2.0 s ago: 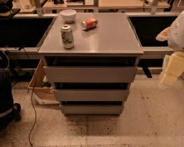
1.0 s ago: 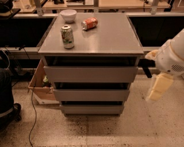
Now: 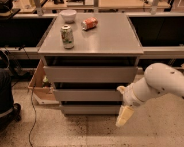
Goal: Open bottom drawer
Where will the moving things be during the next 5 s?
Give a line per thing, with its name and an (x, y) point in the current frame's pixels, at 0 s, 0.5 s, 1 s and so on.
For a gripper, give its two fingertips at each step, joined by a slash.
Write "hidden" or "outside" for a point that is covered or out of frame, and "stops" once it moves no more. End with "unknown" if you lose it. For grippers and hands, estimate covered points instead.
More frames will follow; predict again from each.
robot gripper with yellow fingers: (117, 88)/(118, 125) (111, 94)/(110, 129) (109, 94)/(108, 128) (106, 96)/(105, 127) (104, 99)/(102, 128) (102, 102)/(100, 129) (101, 104)/(100, 131) (103, 108)/(100, 133) (106, 111)/(102, 135) (106, 107)/(102, 130) (105, 103)/(101, 125)

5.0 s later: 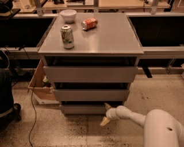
grey bottom drawer: (92, 108) (92, 108) (92, 108) (92, 108) (92, 109) (91, 109) (91, 111) (91, 112) (91, 114) (91, 117) (92, 120)
robot gripper with yellow fingers: (105, 103)/(101, 125) (105, 101)/(101, 122) (105, 102)/(101, 120) (104, 103)/(100, 119) (104, 104)/(100, 122) (103, 105)/(100, 123) (101, 108)/(98, 123) (100, 112)/(99, 120) (99, 116)/(98, 122) (97, 120)/(97, 131) (95, 128)/(97, 146)

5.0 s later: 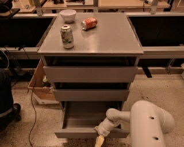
robot gripper with yellow fingers: (95, 128)/(97, 146) (95, 129)/(97, 146) (97, 127)/(99, 146) (102, 121)/(102, 142) (103, 119)/(102, 132) (103, 121)/(103, 126) (103, 122)/(103, 124) (100, 123)/(100, 125) (99, 125)/(99, 127) (98, 127)/(98, 128) (97, 129)/(97, 131)

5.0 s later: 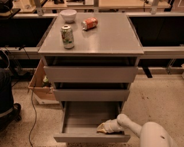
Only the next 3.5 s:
grey bottom drawer: (92, 123) (92, 124) (92, 125) (92, 126) (92, 127) (92, 128) stops
robot gripper with yellow fingers: (97, 129)/(97, 131) (97, 131)/(96, 134) (96, 132)/(96, 135) (96, 134)/(95, 137) (95, 136)/(94, 139) (94, 138)/(94, 141) (96, 139)/(96, 142) (105, 131)/(105, 135)

